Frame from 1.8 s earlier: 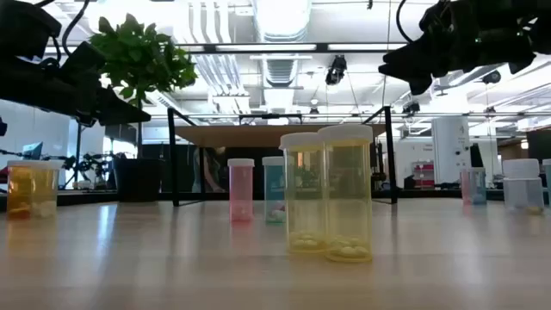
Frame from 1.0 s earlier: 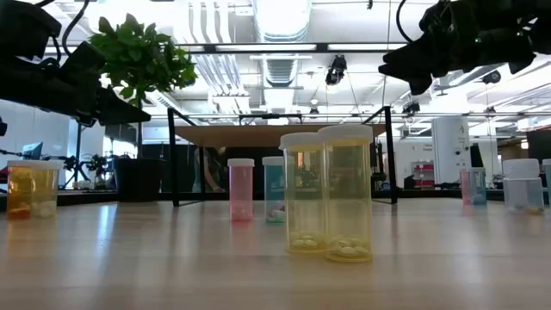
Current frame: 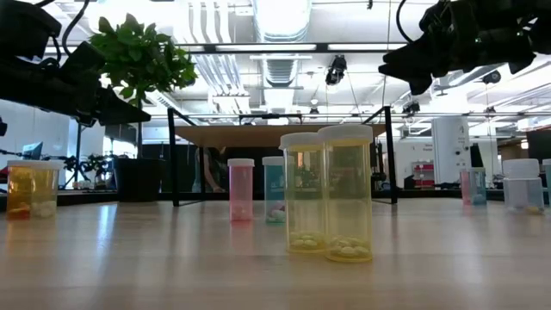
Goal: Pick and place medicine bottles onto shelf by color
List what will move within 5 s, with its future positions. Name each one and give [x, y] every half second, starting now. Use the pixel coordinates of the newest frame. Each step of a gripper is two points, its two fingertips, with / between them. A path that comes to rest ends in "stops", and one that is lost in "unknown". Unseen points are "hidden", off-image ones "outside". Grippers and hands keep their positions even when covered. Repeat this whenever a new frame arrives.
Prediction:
robot's left gripper: [149, 126]/[149, 126] [149, 126]/[149, 126] [155, 108]/[155, 108] [155, 102]/[155, 102] [163, 111]/[163, 111] [168, 112]/[168, 112] [184, 85]/[184, 85] [167, 73]/[167, 73] [188, 92]/[188, 92] [223, 86]/[223, 85] [241, 68]/[243, 66]
robot's right gripper: [380, 61]/[377, 70] [372, 59]/[374, 71] [372, 116]/[380, 129] [360, 100]/[365, 114] [367, 106]/[373, 118] [376, 91]/[383, 102] [359, 44]/[366, 52] [318, 36]/[324, 43] [308, 36]/[314, 43] [360, 21]/[365, 29] [389, 43]/[393, 50]

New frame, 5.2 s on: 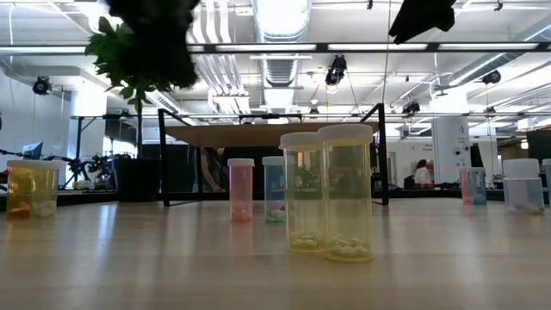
orange pill bottle: [20, 190] [20, 190] [20, 190] [20, 190] [17, 190] [23, 180] [70, 130] [136, 87] [201, 91] [219, 118] [214, 121]
yellow pill bottle: [44, 189] [44, 189] [44, 189] [44, 189] [41, 189] [41, 190] [55, 197] [72, 209] [71, 212] [72, 212] [77, 212]
robot's left gripper: [178, 90]/[185, 84] [87, 110]/[88, 105] [24, 141]/[5, 134] [36, 164]/outside [36, 176]/outside [34, 173]/[6, 172] [53, 143]/[32, 137] [135, 79]/[135, 69] [209, 93]/[218, 89] [212, 115]/[221, 114] [207, 119]/[216, 118]
robot's right gripper: [392, 38]/[396, 45] [426, 56]/[431, 64] [416, 63]/[423, 72] [390, 69]/[401, 78] [390, 73]/[400, 81] [393, 73]/[402, 80] [401, 75]/[408, 81] [401, 70]/[407, 77] [407, 61]/[413, 68] [415, 45]/[421, 51] [414, 38]/[423, 45]

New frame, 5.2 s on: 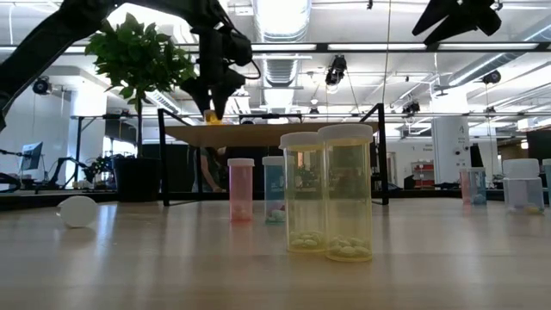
robot's left gripper: [207, 118]/[218, 117] [209, 104]/[223, 103] [223, 72]/[237, 67] [241, 28]/[253, 18] [217, 10]/outside [203, 18]/[213, 3] [218, 22]/[230, 2] outside [196, 3]/outside outside [158, 39]/outside
robot's right gripper: [414, 37]/[424, 46] [415, 32]/[424, 37] [409, 35]/[419, 41] [375, 29]/[386, 42] outside/[348, 4] [376, 30]/[391, 37] [404, 20]/[414, 24] [468, 42]/[478, 46] [474, 59]/[486, 66] [432, 59]/[448, 71] [386, 60]/[401, 74]

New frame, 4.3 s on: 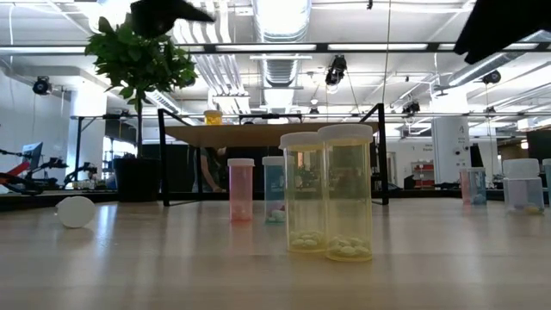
robot's left gripper: [215, 15]/outside [198, 45]/outside [143, 35]/outside outside outside outside outside outside outside outside outside
robot's right gripper: [454, 55]/[464, 64] [392, 47]/[407, 63] [362, 61]/[375, 74] [410, 28]/[421, 41] outside outside outside outside outside outside/[425, 26] outside

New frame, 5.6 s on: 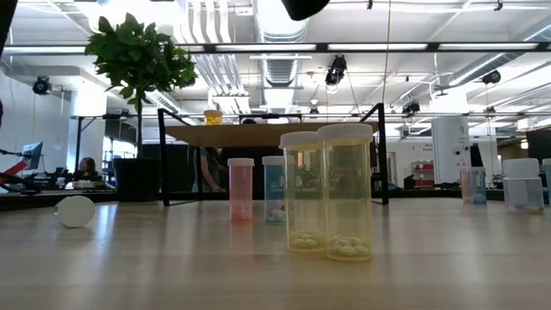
robot's right gripper: outside outside outside outside outside outside outside outside outside/[373, 3] [365, 23]/[374, 26] [354, 34]/[361, 35]

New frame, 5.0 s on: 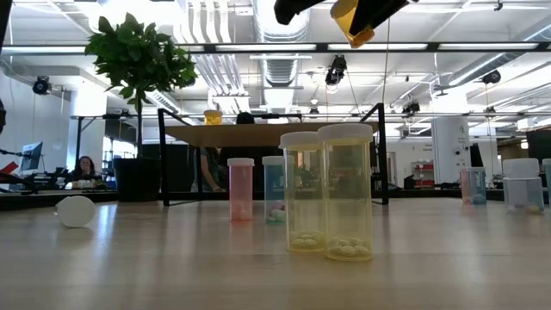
orange pill bottle: [352, 22] [340, 12] [343, 5] [331, 3] [331, 3] [331, 3] [331, 3] [306, 17] [262, 53] [226, 97] [211, 115]
robot's left gripper: outside outside outside outside outside outside outside [311, 5]/outside [263, 47]/[272, 41] [220, 93]/[230, 91] [210, 110]/[221, 109]
robot's right gripper: [354, 34]/[361, 35] [339, 24]/[345, 26] [345, 10]/[351, 14] [328, 2]/[335, 7] [328, 3]/[335, 8] [328, 3]/[335, 8] [328, 3]/[335, 9] [368, 16]/[382, 25] outside/[387, 6] stops

